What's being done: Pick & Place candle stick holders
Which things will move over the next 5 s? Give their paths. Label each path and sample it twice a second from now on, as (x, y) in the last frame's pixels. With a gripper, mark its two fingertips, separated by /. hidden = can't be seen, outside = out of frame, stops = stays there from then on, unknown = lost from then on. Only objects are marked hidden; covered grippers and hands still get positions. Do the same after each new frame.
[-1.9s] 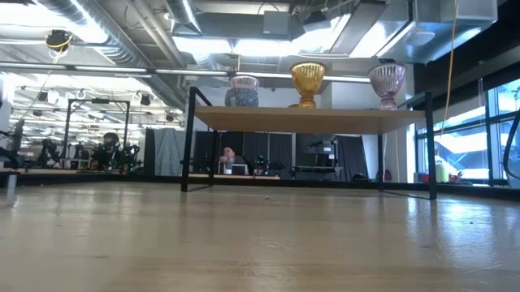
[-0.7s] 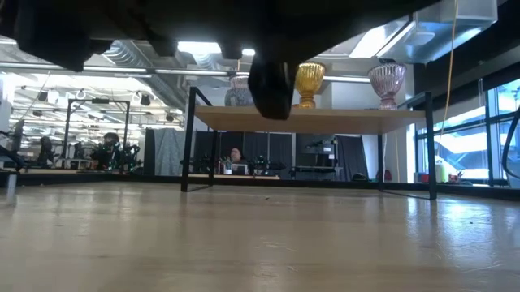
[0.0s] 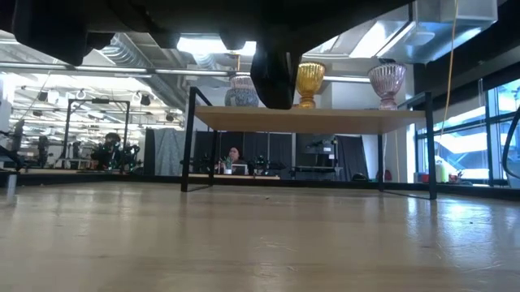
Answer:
robot's right gripper: outside outside outside outside (398, 36)/(398, 37) (388, 48)/(388, 48) (372, 25)/(372, 26) (387, 30)/(387, 30) (428, 23)/(428, 24) (420, 45)/(420, 46) (425, 53)/(425, 53)

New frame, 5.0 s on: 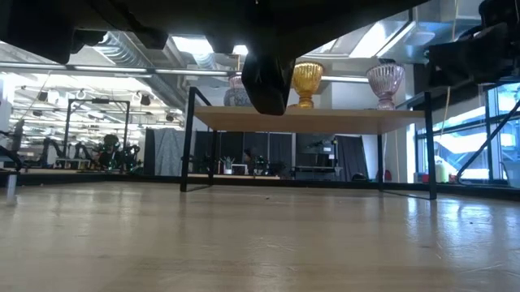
robot's left gripper: outside outside outside outside outside outside outside outside (105, 19)/(105, 19) (90, 47)/(90, 47) (103, 68)/(103, 68)
robot's right gripper: (425, 53)/(425, 53) (445, 57)/(445, 58) (460, 86)/(459, 86) (443, 117)/(442, 117) (446, 131)/(445, 131) stops

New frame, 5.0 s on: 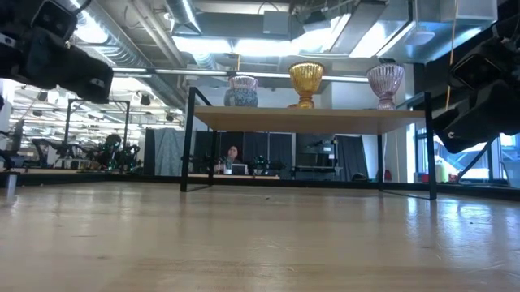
robot's left gripper: (103, 68)/(103, 68) (103, 83)/(103, 83) stops

